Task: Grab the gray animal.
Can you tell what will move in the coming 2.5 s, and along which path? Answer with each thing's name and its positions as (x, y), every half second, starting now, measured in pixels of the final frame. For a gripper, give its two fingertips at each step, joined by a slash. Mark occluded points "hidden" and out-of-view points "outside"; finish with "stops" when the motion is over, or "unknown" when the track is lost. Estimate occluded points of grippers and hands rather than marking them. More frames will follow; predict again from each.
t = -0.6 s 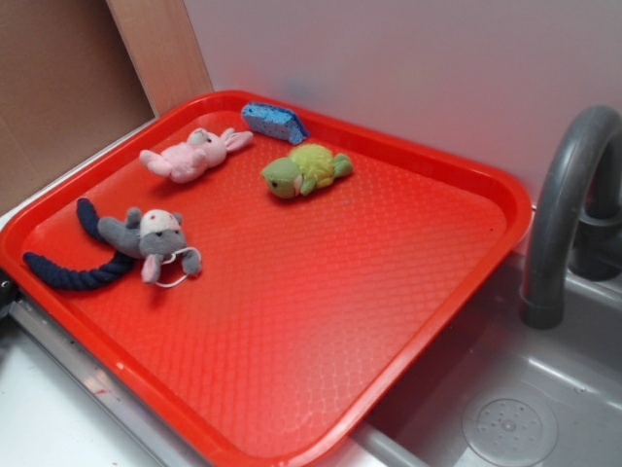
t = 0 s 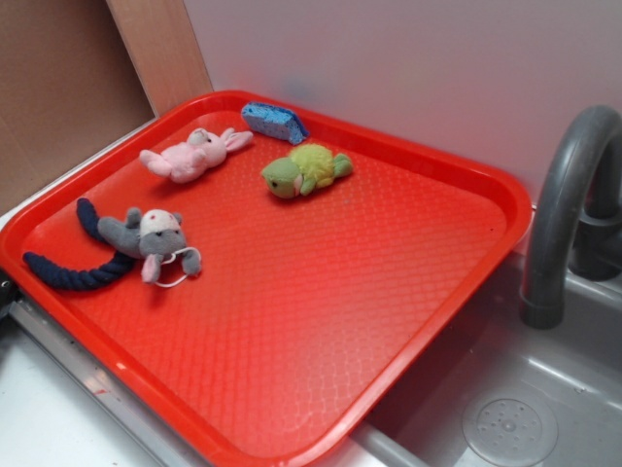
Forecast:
gray plush animal: (151, 240) (151, 240) (151, 240) (162, 247) (163, 232) (161, 214)
robot's right gripper: outside outside (116, 93)/(78, 132) (177, 191)/(138, 226) (187, 210)/(151, 242) (157, 156)/(134, 184)

